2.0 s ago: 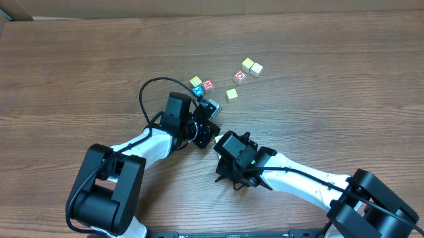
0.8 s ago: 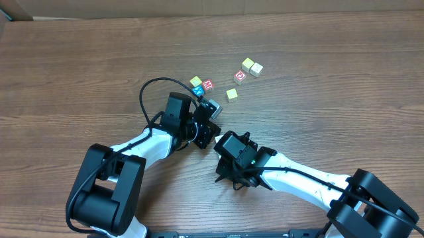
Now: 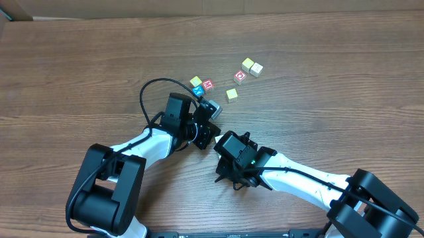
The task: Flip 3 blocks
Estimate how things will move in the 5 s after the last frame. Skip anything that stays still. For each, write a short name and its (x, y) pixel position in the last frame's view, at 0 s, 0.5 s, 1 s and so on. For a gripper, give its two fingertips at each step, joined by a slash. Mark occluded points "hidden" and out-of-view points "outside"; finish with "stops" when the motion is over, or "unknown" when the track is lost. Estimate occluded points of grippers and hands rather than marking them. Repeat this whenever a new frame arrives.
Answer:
robot's left gripper: (218, 131)/(218, 131) (218, 132)/(218, 132) (218, 133)/(218, 133) (218, 133)/(218, 133) (218, 133)/(218, 133) (217, 133)/(217, 133) (209, 128)/(209, 128) (205, 127)/(205, 127) (191, 121)/(191, 121) (167, 124)/(168, 124) (126, 157)/(133, 156)
robot's right gripper: (226, 170)/(226, 170) (225, 169)/(225, 169) (224, 169)/(224, 169) (224, 169)/(224, 169) (224, 169)/(224, 169) (223, 168)/(223, 168) (223, 168)/(223, 168) (219, 176)/(219, 176) (235, 184)/(235, 184) (281, 169)/(296, 175) (271, 171)/(312, 181)

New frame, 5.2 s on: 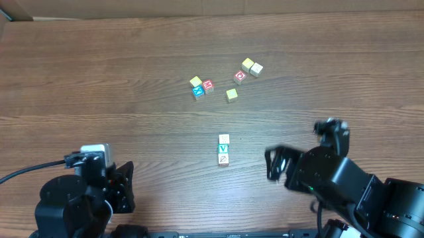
robot's left gripper: (118, 161)/(129, 160) (102, 172)/(144, 167) stops
robot's right gripper: (267, 148)/(306, 159) (342, 83)/(385, 112) (325, 91)/(368, 115) (298, 105)/(338, 123) (293, 108)/(332, 126) (318, 101)/(325, 138) (344, 132)/(321, 158) (358, 139)/(337, 162) (333, 147)/(357, 165) (319, 157)/(352, 167) (318, 154)/(351, 161)

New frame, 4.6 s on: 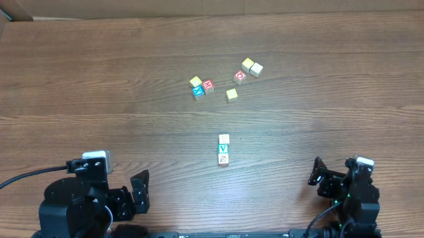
robot's left gripper: (102, 173)/(144, 168) (102, 173)/(144, 168) (102, 173)/(144, 168) (102, 173)/(144, 168) (102, 173)/(144, 168) (100, 151)/(143, 148) (133, 132)/(170, 141) (148, 137)/(180, 149) (139, 137)/(173, 144) stops
robot's right gripper: (317, 160)/(350, 169) (314, 154)/(348, 159) (310, 155)/(345, 157) stops

